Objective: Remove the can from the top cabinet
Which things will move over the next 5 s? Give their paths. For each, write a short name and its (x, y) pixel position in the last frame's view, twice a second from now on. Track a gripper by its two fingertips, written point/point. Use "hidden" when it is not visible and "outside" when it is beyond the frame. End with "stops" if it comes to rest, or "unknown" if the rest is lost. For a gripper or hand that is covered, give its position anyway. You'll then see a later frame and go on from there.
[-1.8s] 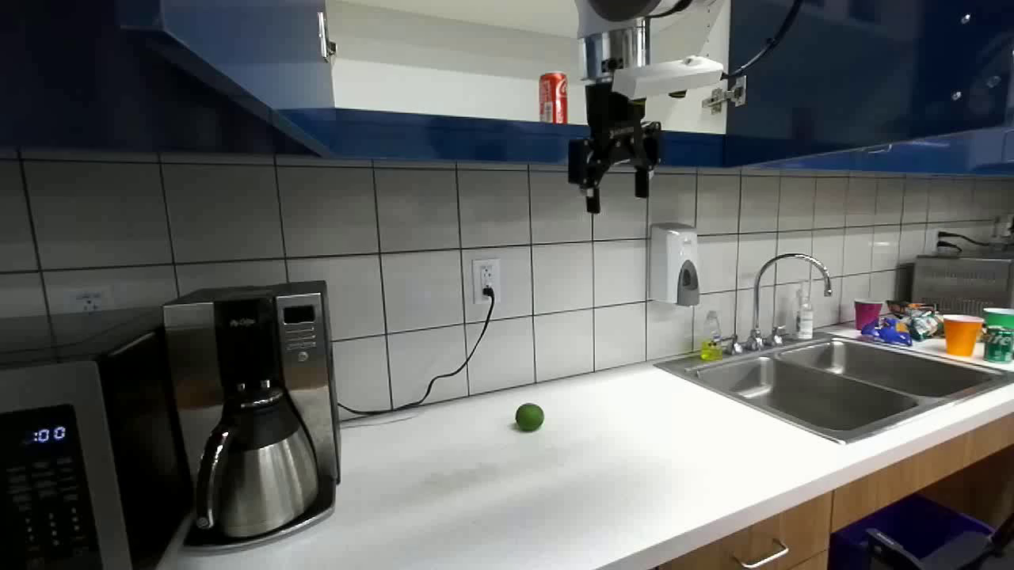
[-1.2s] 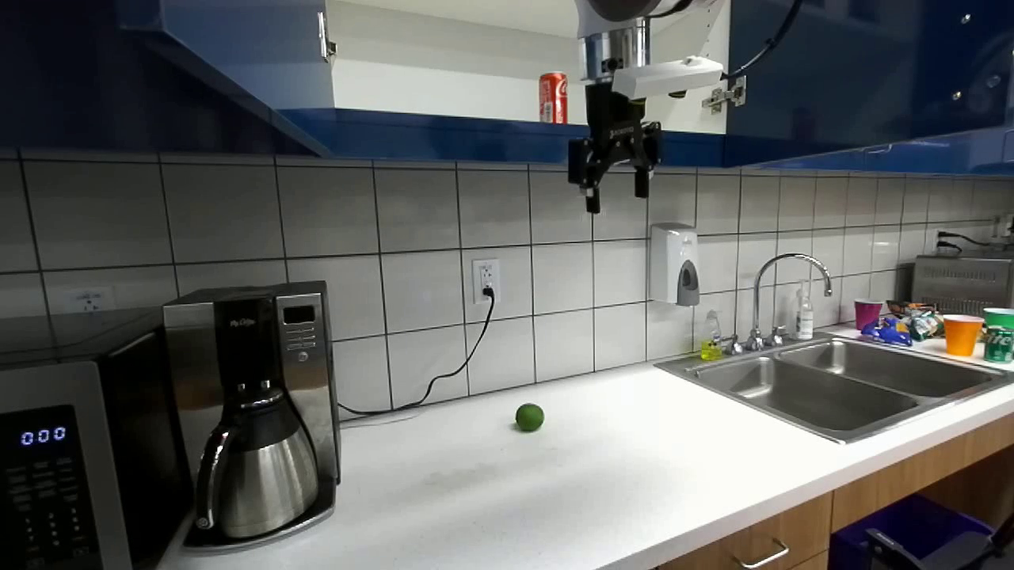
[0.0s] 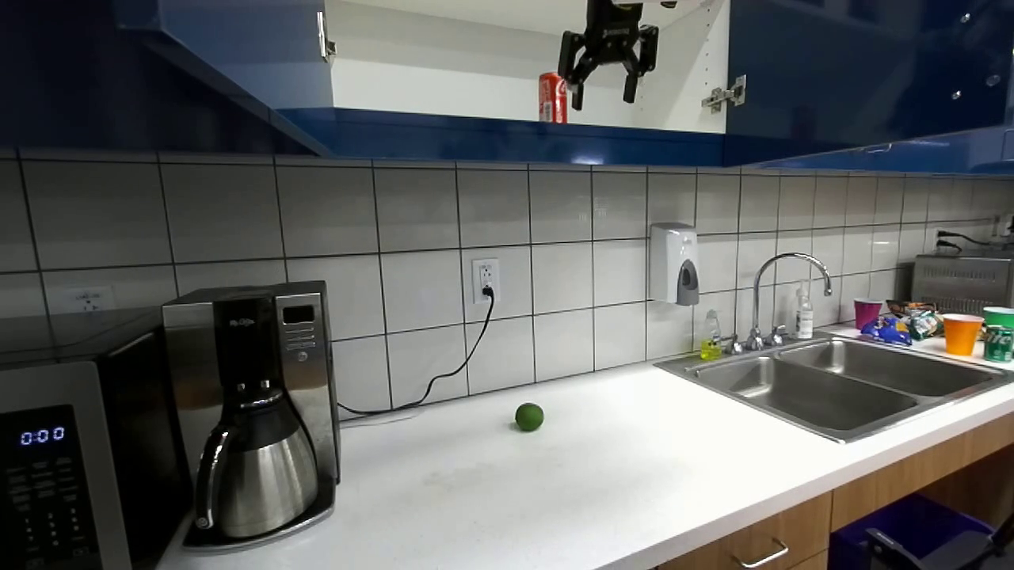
red soda can: (553, 101) (553, 101) (553, 101) (553, 101) (553, 101) (553, 101) (548, 101) (544, 101) (543, 89) (551, 67) (576, 62)
gripper: (626, 101)/(580, 109) (616, 81)/(572, 90) (603, 84)/(560, 92) (592, 95)/(550, 103) (578, 100)/(538, 107) (571, 103)/(531, 109) (561, 107)/(530, 112) (556, 109)/(530, 112) (553, 100)/(526, 103) (563, 68)/(534, 72) (589, 61)/(558, 65)

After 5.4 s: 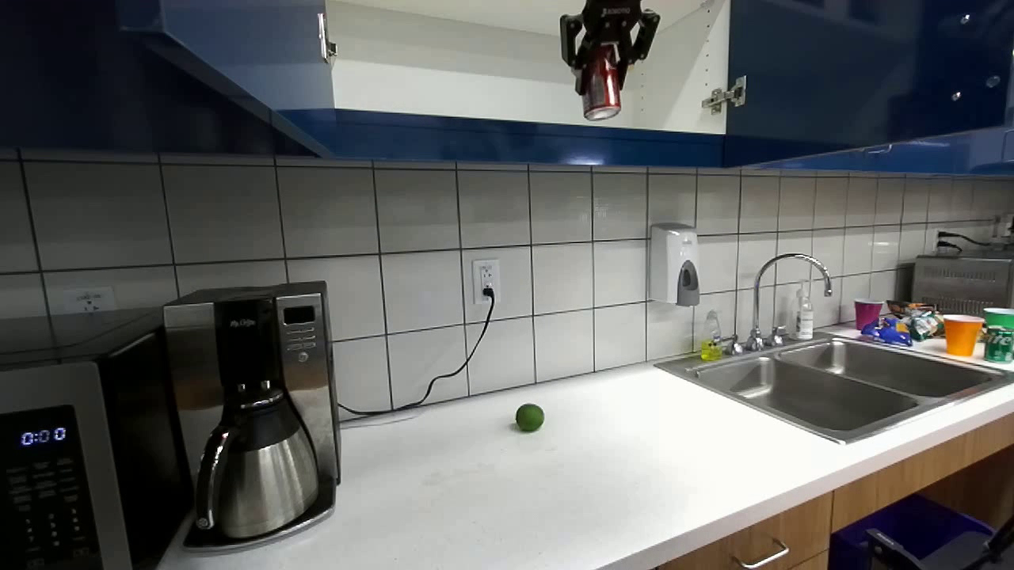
red soda can: (600, 81) (601, 169) (602, 256) (592, 313) (578, 345) (572, 368) (569, 391) (569, 409) (568, 415) stops
gripper: (615, 87)/(582, 92) (624, 175)/(593, 182) (621, 267)/(593, 275) (604, 318)/(579, 327) (589, 344)/(565, 353) (583, 367)/(559, 376) (581, 390)/(557, 400) (581, 407)/(557, 417) (580, 417)/(556, 427) stops

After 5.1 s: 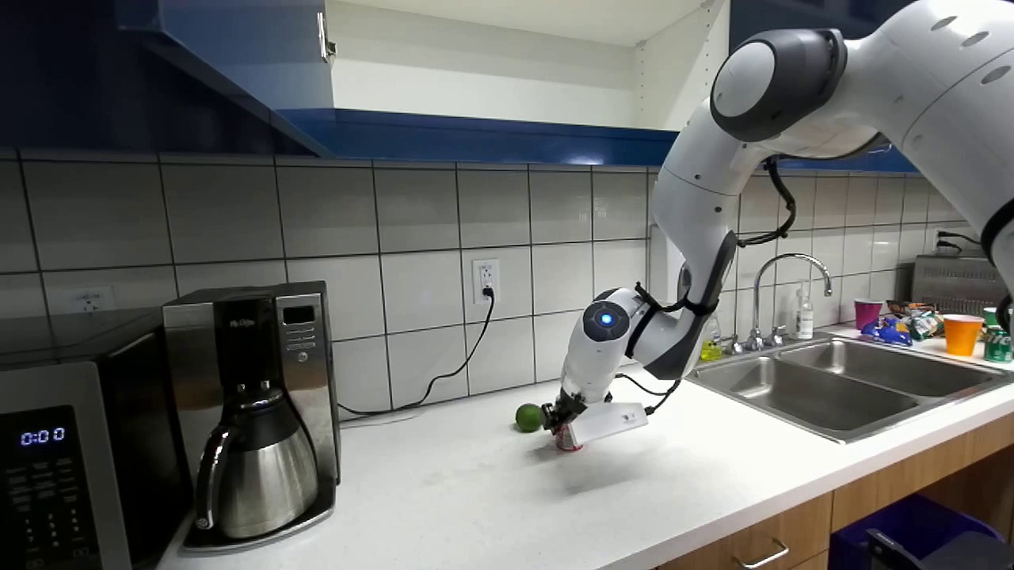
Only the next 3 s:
gripper: (583, 422)/(554, 433) (593, 408)/(555, 420) (608, 370)/(568, 380) (615, 358)/(574, 371) (596, 346)/(553, 358) (619, 271)/(574, 284) (626, 261)/(582, 274)

